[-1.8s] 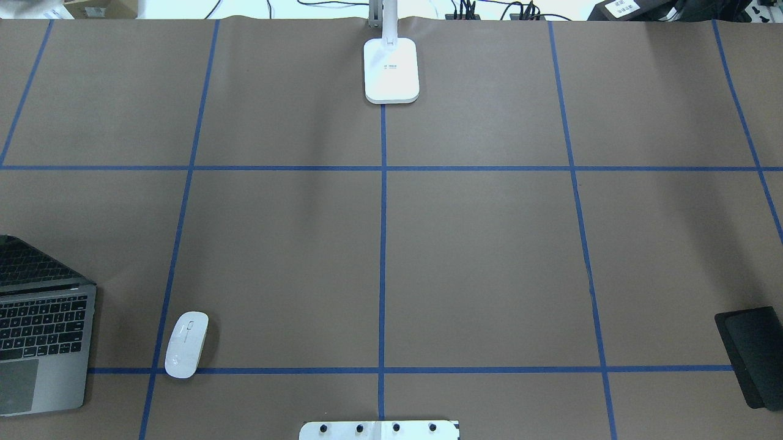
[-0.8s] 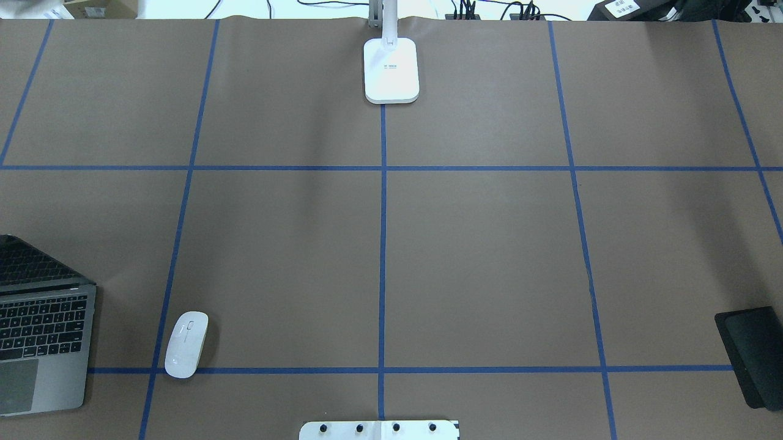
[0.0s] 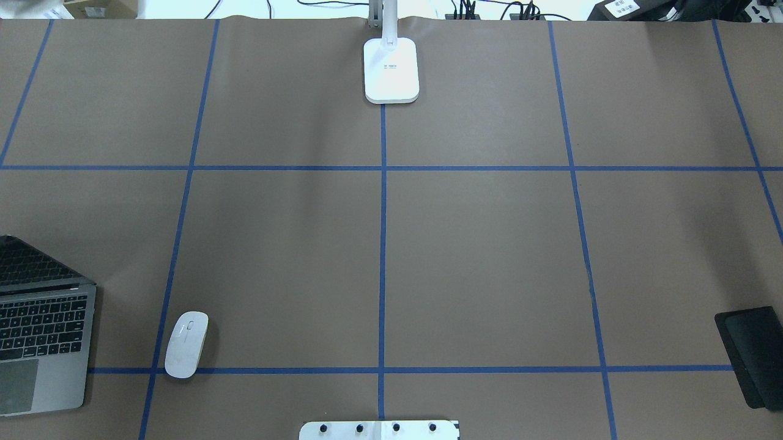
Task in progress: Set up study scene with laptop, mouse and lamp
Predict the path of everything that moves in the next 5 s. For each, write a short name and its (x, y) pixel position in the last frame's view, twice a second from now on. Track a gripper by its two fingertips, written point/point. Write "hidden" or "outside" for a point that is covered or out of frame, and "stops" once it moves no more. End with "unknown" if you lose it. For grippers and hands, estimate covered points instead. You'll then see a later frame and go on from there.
open gray laptop: (34, 326) (34, 326) (34, 326) (34, 326) (34, 326) (34, 326) (37, 323) (58, 282) (105, 226) (176, 198) (258, 185)
robot's left gripper: outside outside outside outside outside outside outside outside (43, 146)/(45, 143) (134, 122)/(135, 119) (228, 115)/(229, 112)

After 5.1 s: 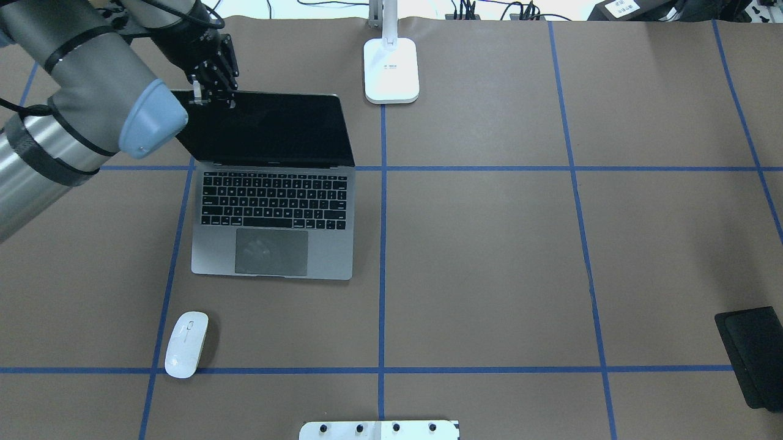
open gray laptop: (269, 182) (326, 165) (361, 159) (367, 166) stops
robot's left gripper: (240, 113)/(241, 110) (309, 96)/(309, 93) (352, 94)/(352, 91) (365, 114)/(366, 111) (358, 119)/(361, 106) (309, 129)/(330, 80) (226, 149)/(266, 108) (160, 161)/(215, 138) (76, 158)/(136, 152) outside/(33, 152) outside

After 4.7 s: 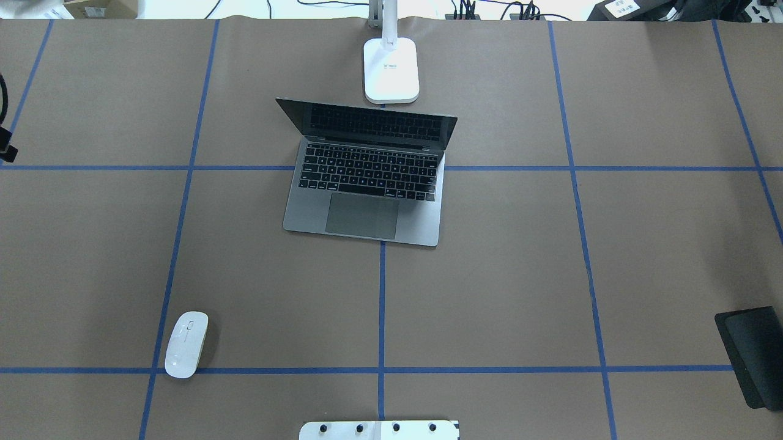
black mouse pad: (755, 356) (755, 356) (755, 356) (755, 356) (755, 356) (754, 356) (748, 353) (700, 332) (642, 304) (579, 255) (552, 224)
robot's left gripper: outside/(13, 156) outside outside outside outside outside outside outside outside outside outside
robot's right gripper: outside outside (780, 315)/outside (760, 316)/outside (753, 319)/outside (751, 323)/(775, 324) (756, 321)/(756, 321) (722, 301)/(723, 301) (649, 271)/(649, 271) (584, 221)/(585, 221) (553, 188)/(554, 188)

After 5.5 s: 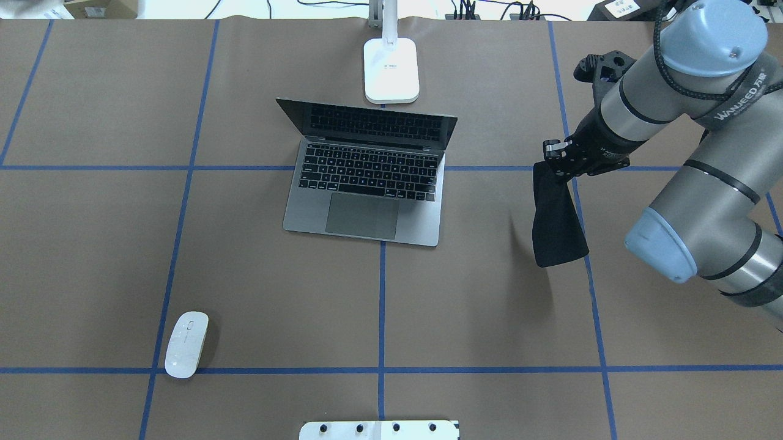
black mouse pad: (558, 216) (556, 209) (547, 203) (523, 208) (514, 210) stops
robot's left gripper: outside outside outside outside outside outside outside/(41, 148) (65, 196)/(121, 197) (118, 241)/(170, 246) (146, 281)/(196, 287) (156, 313)/(204, 322)
robot's right gripper: (557, 178)/(557, 178) (555, 169)/(556, 169) (549, 157)/(555, 157) (532, 151)/(570, 150) (541, 160)/(593, 157) (572, 182)/(623, 175) (620, 202)/(670, 192) (671, 214)/(720, 200) (716, 224)/(763, 204) (755, 229)/outside (765, 231)/outside

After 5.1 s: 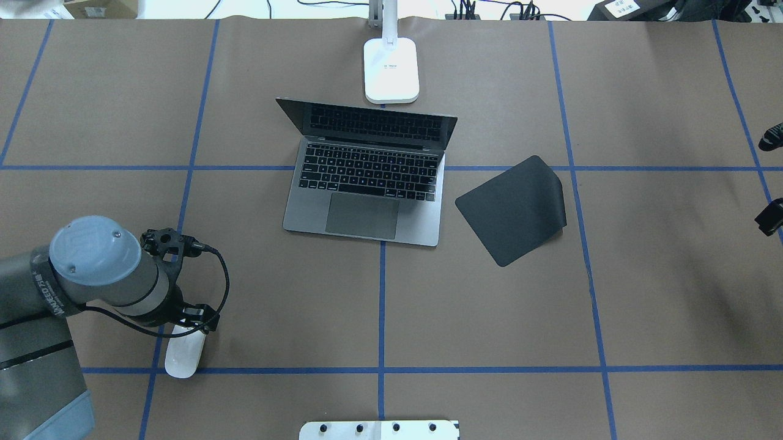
white computer mouse: (186, 345) (186, 345) (186, 345) (188, 345) (190, 345) (224, 326) (273, 297) (318, 276) (381, 250) (444, 224) (473, 201)
robot's left gripper: (158, 317)/(206, 326) (165, 335)/(213, 344) (156, 340)/(203, 349) (168, 343)/(199, 349) (174, 344)/(204, 350) (209, 325)/(241, 330) (257, 298)/(291, 301) (299, 282)/(334, 282) (368, 261)/(402, 257) (427, 235)/(460, 228) (461, 209)/(491, 200)
robot's right gripper: (765, 231)/outside (766, 230)/outside (767, 229)/outside (768, 228)/outside (769, 227)/outside (770, 227)/outside outside outside outside stops

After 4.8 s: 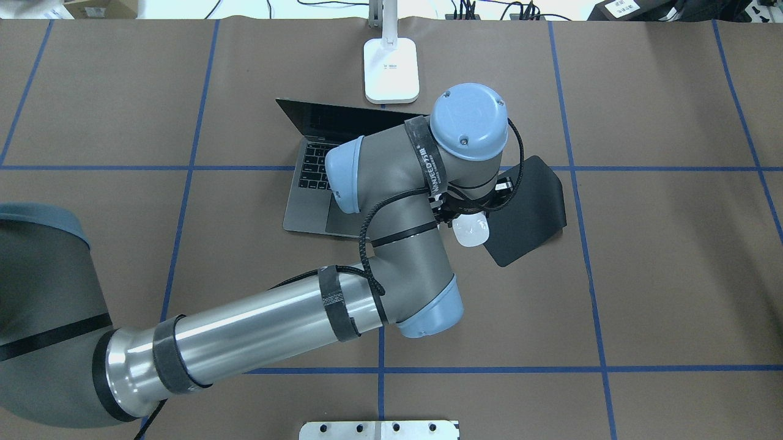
white computer mouse: (465, 210) (484, 193) (497, 210) (498, 217) (499, 224) stops
robot's left gripper: (450, 220)/(482, 212) (468, 202)/(498, 193) (480, 220)/(509, 212) (490, 234)/(521, 224) (489, 230)/(532, 216) (405, 210)/(458, 200) (275, 197)/(332, 193) (152, 150)/(211, 156) (32, 115)/(91, 127) outside outside

